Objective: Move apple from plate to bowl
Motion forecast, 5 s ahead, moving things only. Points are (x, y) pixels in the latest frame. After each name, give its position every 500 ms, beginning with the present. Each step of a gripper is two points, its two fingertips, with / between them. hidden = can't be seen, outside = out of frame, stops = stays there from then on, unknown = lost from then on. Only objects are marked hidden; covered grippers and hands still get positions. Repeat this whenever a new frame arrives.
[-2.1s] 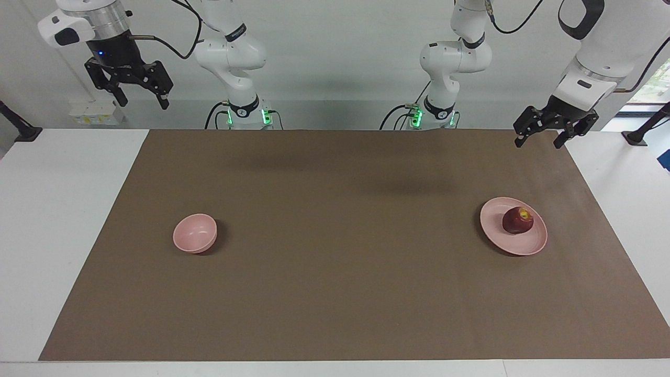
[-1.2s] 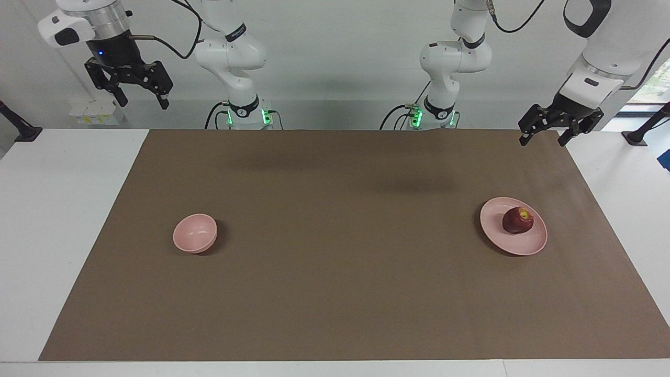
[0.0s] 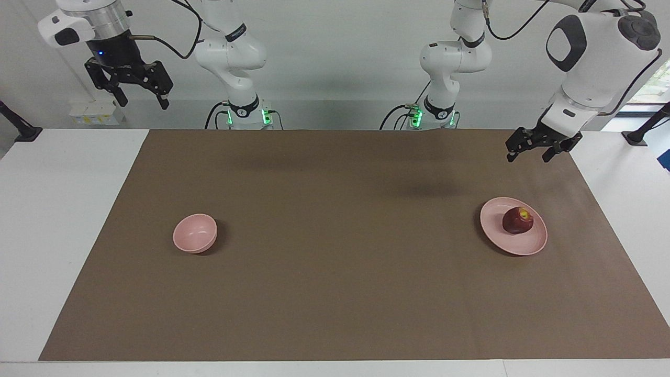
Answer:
dark red apple: (518, 220) (518, 220) (518, 220) (518, 220) (517, 220) (519, 220) (519, 211) (503, 173) (475, 147) (437, 131) (398, 124)
robot's left gripper: (511, 160)/(544, 160) (517, 179)/(549, 179) (513, 202)/(543, 204) (506, 222)/(536, 223) (504, 223)/(529, 224) (507, 223)/(530, 224) (508, 215)/(531, 215) (487, 173)/(511, 172) (465, 147)/(484, 143) (425, 136)/(444, 128) (385, 130)/(400, 118)
robot's right gripper: (126, 104)/(164, 106) (126, 104)/(164, 106) (126, 104)/(164, 106) (126, 104)/(164, 106) (126, 104)/(164, 106) (123, 103)/(161, 106) (128, 99)/(166, 101) (151, 117)/(187, 118) (180, 126)/(211, 127) (244, 148)/(268, 155) (269, 162)/(293, 158)

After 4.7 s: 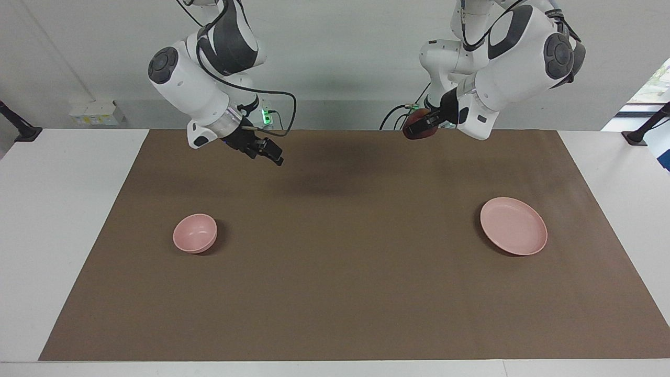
dark red apple: (420, 126) (384, 123) (355, 126) (327, 119) (312, 118) (303, 118) (297, 116) (292, 123) (281, 133) (248, 157) (211, 181)
robot's left gripper: (409, 132)/(427, 122) (374, 131)/(387, 118) (348, 136)/(360, 120) (317, 128)/(330, 113) (302, 131)/(314, 114) (292, 127)/(304, 111) (286, 124)/(299, 108) (286, 126)/(301, 106) (307, 147)/(321, 126) (348, 177)/(362, 159) (400, 195)/(420, 186)
robot's right gripper: (255, 156)/(279, 162) (279, 162)/(300, 152) (295, 145)/(308, 126) (300, 142)/(311, 121) (300, 133)/(309, 111) (297, 131)/(306, 108) (300, 128)/(307, 110) (300, 128)/(307, 112) (283, 142)/(295, 129) (248, 161)/(266, 153) (199, 187)/(223, 181)

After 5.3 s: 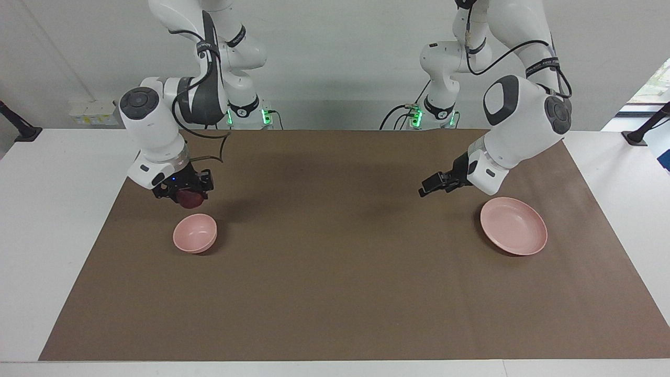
dark red apple: (188, 196) (178, 219) (187, 223) (191, 225) (193, 226) (193, 227) (197, 233) stops
robot's left gripper: (422, 194)/(446, 190) (455, 181)/(483, 181) (494, 163)/(527, 166) (507, 154)/(544, 156) (510, 153)/(546, 155) (514, 154)/(550, 154) (526, 153)/(562, 153) (522, 152)/(558, 153) (518, 133)/(553, 136) (523, 127)/(559, 128) (527, 126)/(563, 128)
robot's right gripper: (178, 201)/(204, 197) (165, 224)/(193, 220) (173, 227)/(200, 223) (182, 228)/(208, 225) (183, 229)/(208, 226) (180, 230)/(207, 227) (177, 230)/(209, 226) (171, 217)/(206, 213) (163, 167)/(200, 163) (153, 128)/(192, 124) (151, 123)/(191, 119)

